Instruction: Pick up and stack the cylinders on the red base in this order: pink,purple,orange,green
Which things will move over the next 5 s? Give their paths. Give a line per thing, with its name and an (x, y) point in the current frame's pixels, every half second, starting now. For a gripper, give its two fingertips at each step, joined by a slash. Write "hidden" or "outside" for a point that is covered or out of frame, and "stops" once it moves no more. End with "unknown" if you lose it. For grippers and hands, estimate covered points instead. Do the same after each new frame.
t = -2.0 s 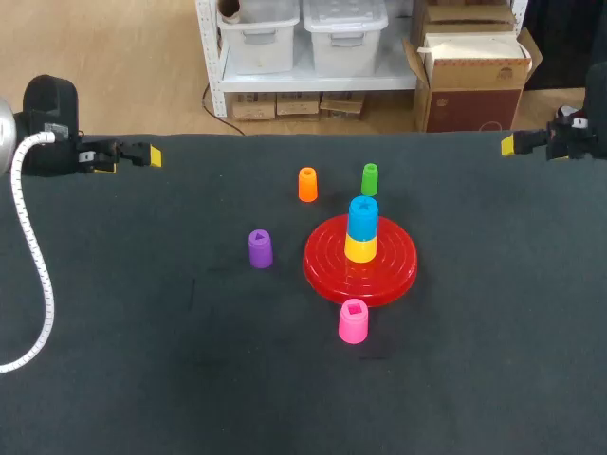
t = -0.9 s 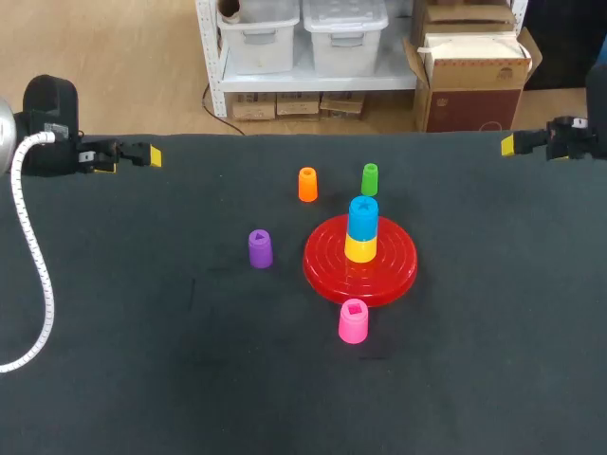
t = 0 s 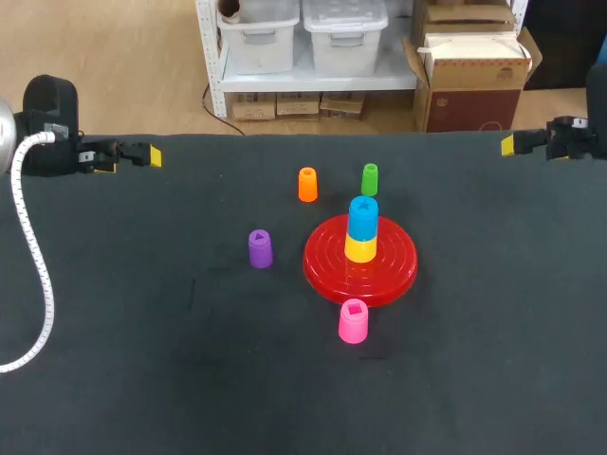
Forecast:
robot's left gripper: (114, 169)/(156, 163) (127, 168)/(168, 172) (159, 173)/(187, 203) (180, 167)/(196, 199) (189, 182)/(199, 218) (195, 184)/(202, 221) (190, 184)/(204, 219) stops
robot's right gripper: (506, 150)/(548, 154) (506, 150)/(548, 154) (506, 150)/(548, 154) (506, 150)/(548, 154) (506, 150)/(548, 154) (506, 150)/(548, 154) (506, 150)/(548, 154) (502, 150)/(544, 152) (405, 147)/(441, 128) (382, 187)/(402, 159) (362, 246)/(372, 203)

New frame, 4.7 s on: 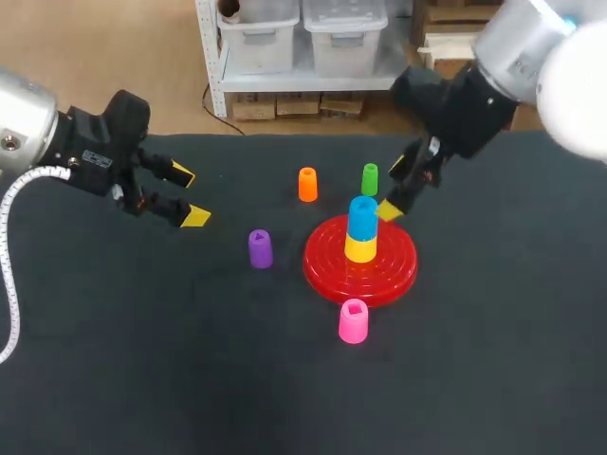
robot's right gripper: (382, 214)/(394, 178) (369, 235)/(383, 196) (373, 234)/(387, 196) (374, 280)/(377, 231) (367, 323)/(370, 272) (357, 340)/(362, 290) (352, 336)/(360, 287) (344, 327)/(355, 278) (350, 328)/(361, 278) (355, 331)/(367, 281) (353, 330)/(361, 295)

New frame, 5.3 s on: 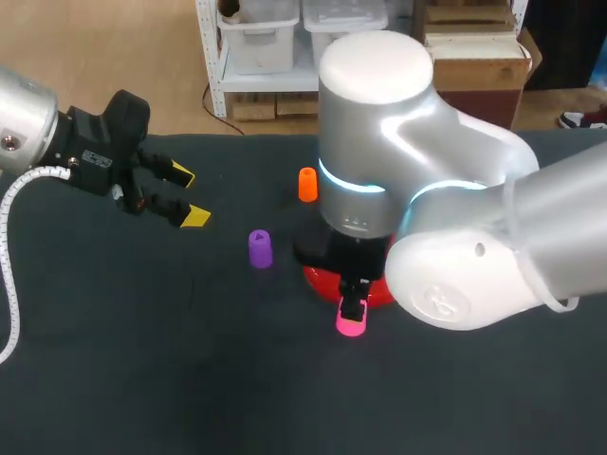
pink cylinder: (352, 315) (361, 241) (366, 200) (366, 194) stops
robot's right gripper: (354, 319)/(360, 298) (361, 248)/(368, 226) (368, 198)/(377, 179) (363, 195)/(372, 178) (365, 198)/(375, 181) (365, 203)/(376, 186) (338, 194)/(359, 151) (281, 238)/(293, 196) (255, 257)/(268, 216) (258, 261)/(272, 221) (260, 258)/(274, 219)

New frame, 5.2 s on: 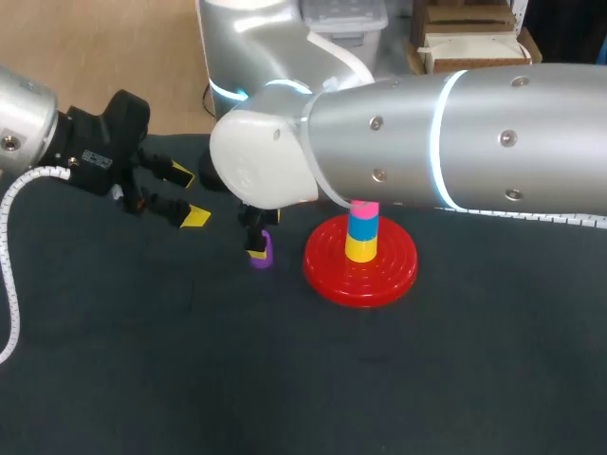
purple cylinder: (260, 248) (260, 248) (260, 248) (260, 248) (260, 248) (260, 248) (259, 248) (266, 222) (308, 181) (340, 166) (353, 167)
robot's right gripper: (260, 255)/(271, 224) (259, 255)/(268, 228) (266, 227)/(266, 226) (269, 237)/(272, 228) (261, 256)/(274, 218) (253, 259)/(267, 217) (259, 250)/(265, 231) (261, 226)/(266, 212) (308, 174)/(316, 159) (361, 169)/(370, 153) (374, 165)/(384, 149)

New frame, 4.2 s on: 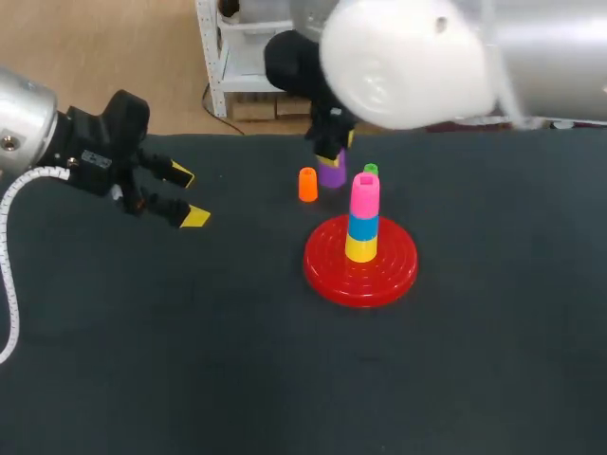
purple cylinder: (332, 166) (345, 167) (358, 167) (368, 168) (371, 174) (369, 175) (364, 174) (362, 168) (367, 175) stops
robot's right gripper: (331, 162)/(341, 147) (369, 166)/(379, 150) (374, 165)/(384, 150) (370, 163)/(380, 148) (372, 169)/(382, 155) (373, 176)/(384, 163) (369, 173)/(378, 159) (363, 165)/(372, 151) (370, 175)/(381, 162) (353, 167)/(369, 145) (326, 154)/(353, 116)

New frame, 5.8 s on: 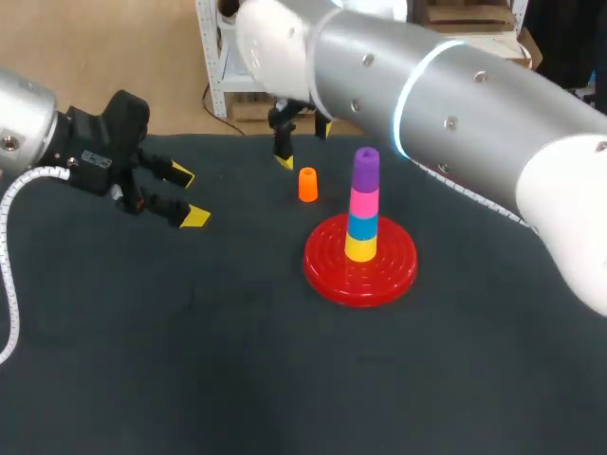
orange cylinder: (307, 185) (307, 185) (307, 185) (307, 185) (308, 179) (312, 150) (317, 121) (338, 116) (362, 118) (358, 119) (362, 122)
robot's right gripper: (289, 165)/(321, 137) (289, 180)/(321, 155) (292, 182)/(320, 160) (300, 181)/(319, 166) (304, 178)/(313, 170) (303, 160)/(312, 151) (310, 117)/(320, 107) (328, 89)/(338, 78) (355, 109)/(365, 97) (352, 109)/(361, 98) (359, 112)/(368, 100)

